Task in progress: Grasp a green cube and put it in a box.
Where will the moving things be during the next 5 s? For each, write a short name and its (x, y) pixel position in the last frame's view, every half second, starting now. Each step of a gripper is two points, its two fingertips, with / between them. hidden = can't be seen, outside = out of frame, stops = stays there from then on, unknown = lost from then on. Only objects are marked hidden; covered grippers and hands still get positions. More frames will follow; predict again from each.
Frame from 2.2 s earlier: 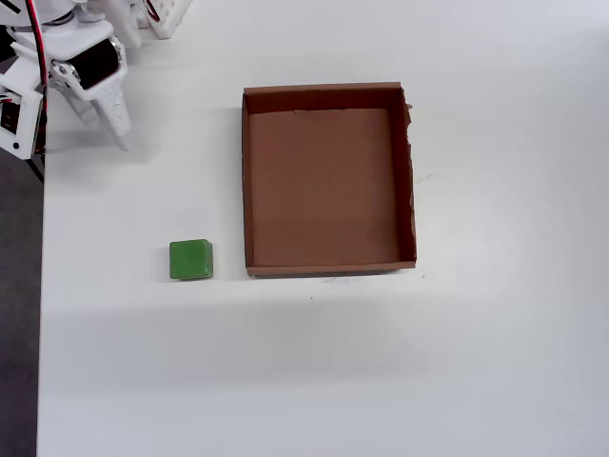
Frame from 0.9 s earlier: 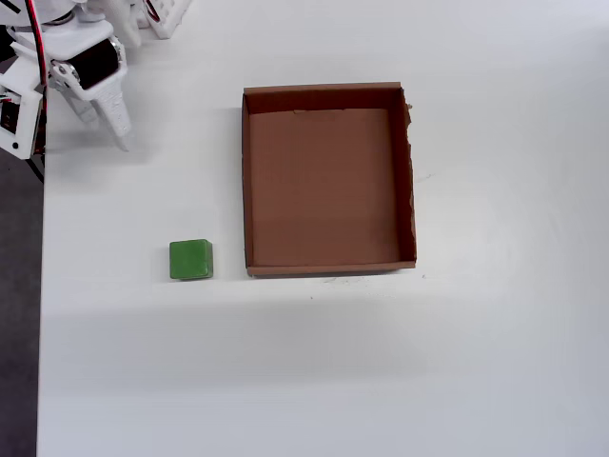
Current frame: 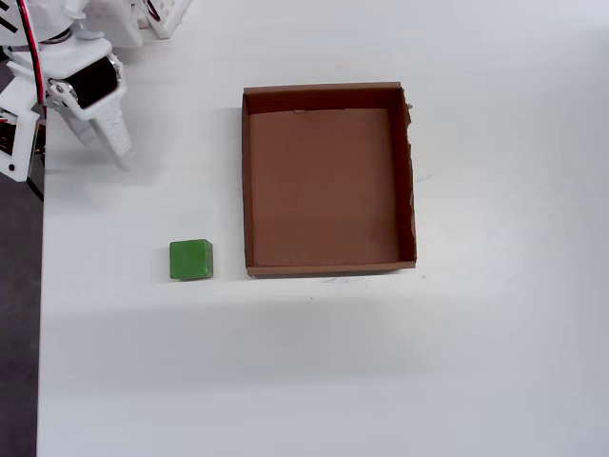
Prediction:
green cube: (191, 260) (191, 260) (191, 260) (191, 260) (192, 260) (193, 260) (191, 260) (192, 255) (213, 237) (283, 190) hidden
white robot gripper: (128, 169)/(93, 147) (144, 197)/(102, 187) (176, 240)/(125, 228) (205, 259)/(146, 249) (219, 265)/(158, 260) (218, 262)/(161, 261) (215, 260)/(171, 260) (217, 254)/(172, 256) (240, 233)/(190, 237) (307, 183)/(259, 193) (337, 168)/(293, 179)

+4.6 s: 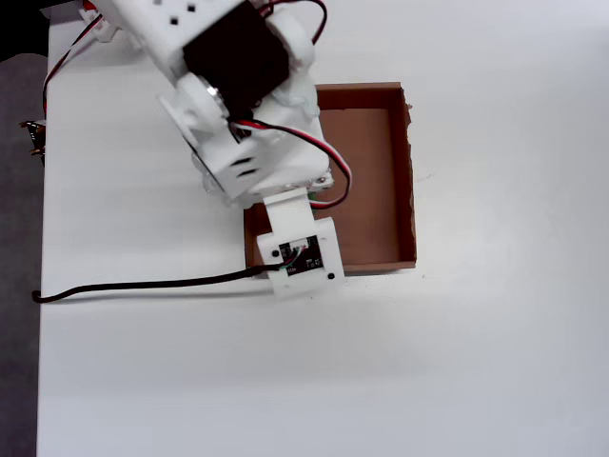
green cube: (299, 179) hidden hidden hidden hidden hidden (327, 170) stops
white robot gripper: (323, 171)/(275, 184) (340, 167)/(297, 178) (348, 166)/(302, 176) (346, 163)/(292, 175) (304, 158)/(252, 165) (237, 153)/(191, 150) (170, 149)/(131, 135) (144, 147)/(107, 129) stops

